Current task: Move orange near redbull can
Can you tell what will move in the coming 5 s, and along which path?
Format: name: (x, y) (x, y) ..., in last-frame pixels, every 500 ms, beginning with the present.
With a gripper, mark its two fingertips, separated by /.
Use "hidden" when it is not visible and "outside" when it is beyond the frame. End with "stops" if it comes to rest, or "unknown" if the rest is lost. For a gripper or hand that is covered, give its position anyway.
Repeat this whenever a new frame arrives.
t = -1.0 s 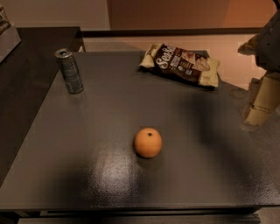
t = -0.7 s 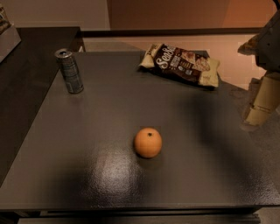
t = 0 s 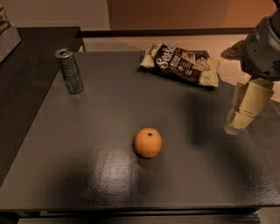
orange: (148, 143) (148, 143) (148, 143) (148, 143) (148, 143) (148, 143) (148, 143) (147, 137) (143, 122) (133, 105) (119, 96)
robot gripper: (231, 132)/(221, 55) (210, 144)/(199, 68) (190, 157)/(176, 81) (173, 167)/(159, 92) (165, 169)/(151, 99) (156, 171)/(144, 106) (146, 160)/(137, 124) (144, 153)/(136, 123) (140, 137)/(132, 109) (129, 119)/(124, 93) (115, 109)/(112, 85)

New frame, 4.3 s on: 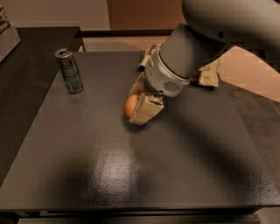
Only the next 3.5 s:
orange: (137, 108) (124, 99) (110, 90) (100, 85) (95, 86) (91, 88) (91, 89) (93, 90)
robot gripper: (134, 123)/(128, 96) (120, 112)/(116, 88) (105, 102)/(104, 79) (94, 96)/(95, 74) (90, 98)/(91, 75) (86, 99)/(87, 77) (86, 100)/(88, 79) (88, 101)/(89, 80)

